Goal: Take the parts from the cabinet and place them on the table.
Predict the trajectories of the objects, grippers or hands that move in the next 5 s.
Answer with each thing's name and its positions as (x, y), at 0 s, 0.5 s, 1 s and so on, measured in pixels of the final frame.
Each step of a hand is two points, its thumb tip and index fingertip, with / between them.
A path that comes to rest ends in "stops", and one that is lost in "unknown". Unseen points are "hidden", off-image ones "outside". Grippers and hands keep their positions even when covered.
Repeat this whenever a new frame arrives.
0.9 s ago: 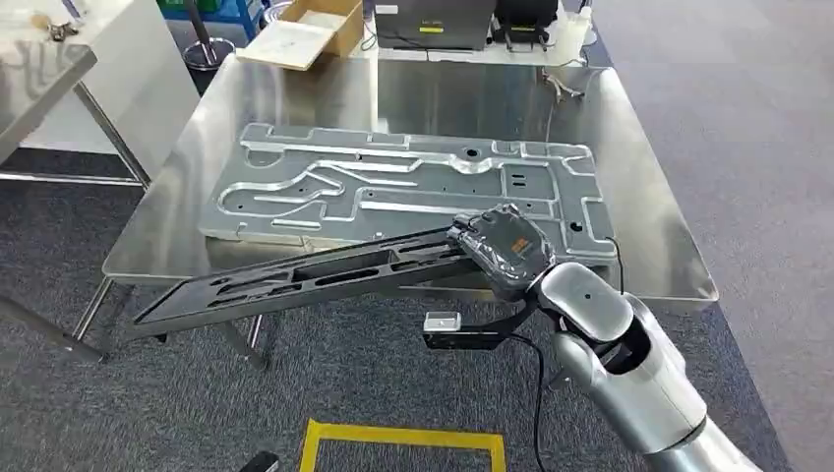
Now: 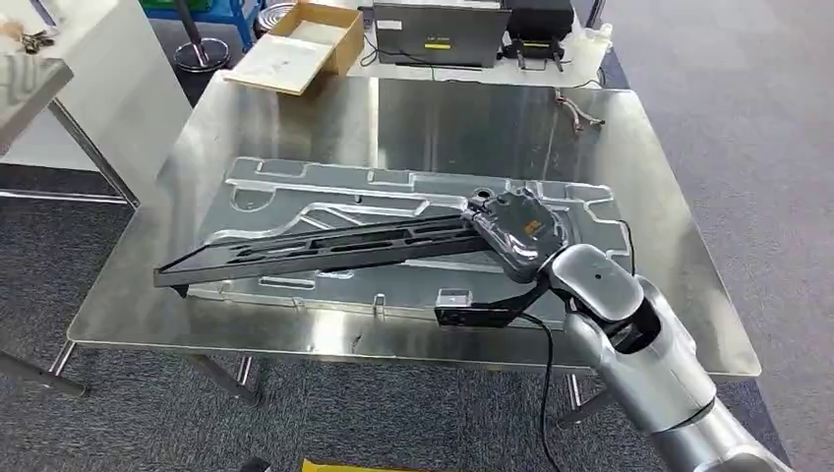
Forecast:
long black plastic panel: (332, 250) (345, 250) (357, 254) (367, 280) (367, 298) (342, 266) (354, 232) (357, 198) (359, 171) (364, 149) (368, 124)
right robot hand: (474, 246)/(463, 218) (482, 247)/(471, 218) (483, 255)/(474, 217) (463, 284)/(458, 207) (460, 283)/(457, 205) (460, 283)/(458, 207) (455, 283)/(452, 205) (454, 281)/(451, 204) (447, 333)/(441, 253) (435, 421)/(424, 336) outside

